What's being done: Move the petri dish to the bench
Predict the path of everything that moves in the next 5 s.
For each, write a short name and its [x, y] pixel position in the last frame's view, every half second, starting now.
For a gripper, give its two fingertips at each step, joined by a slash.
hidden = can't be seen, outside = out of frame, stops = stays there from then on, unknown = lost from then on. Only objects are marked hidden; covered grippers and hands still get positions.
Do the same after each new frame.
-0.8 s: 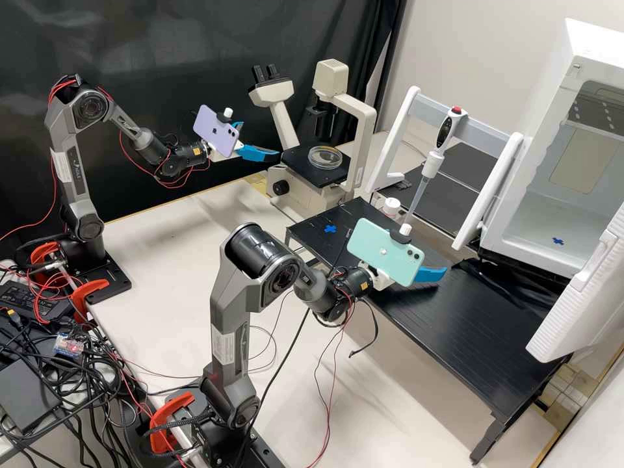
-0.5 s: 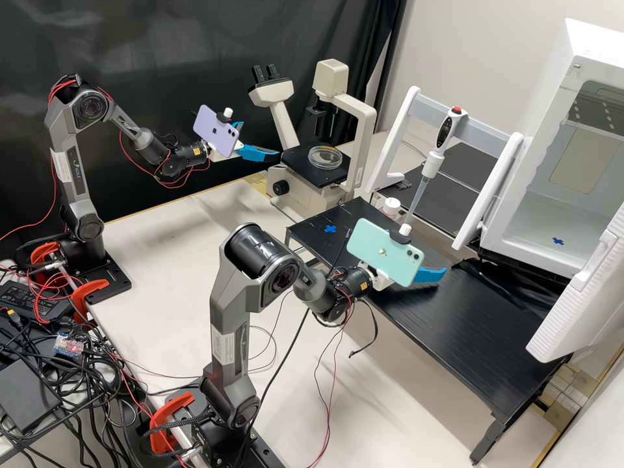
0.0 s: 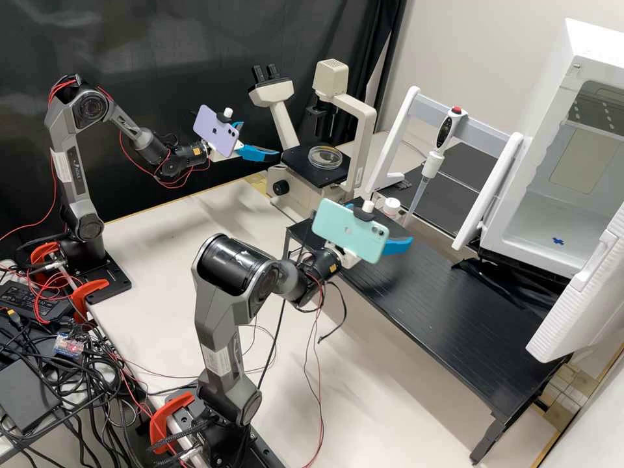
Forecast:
robot's right gripper: [412, 243]/[351, 207] [366, 187]/[302, 170] [343, 161]/[280, 154] [352, 151]/[292, 143] [353, 152]/[296, 141] [342, 162]/[317, 155] [341, 165]/[317, 158] [341, 170]/[317, 162] [341, 172]/[316, 165] [342, 171]/[315, 164] [353, 194]/[325, 184]

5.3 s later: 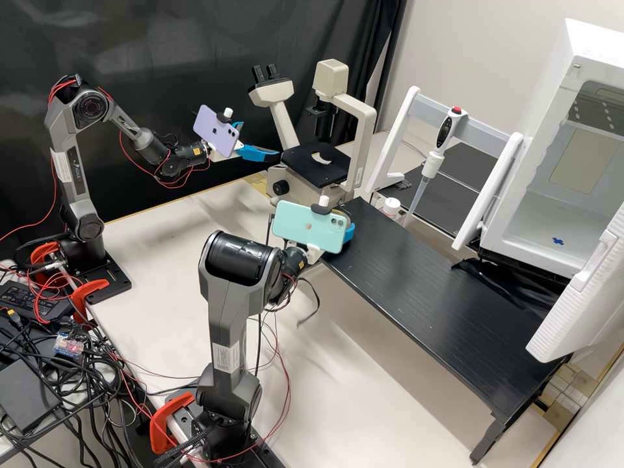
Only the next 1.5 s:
robot's right gripper: [347, 224]/[319, 214] [363, 240]/[300, 216] [356, 228]/[290, 207] unknown

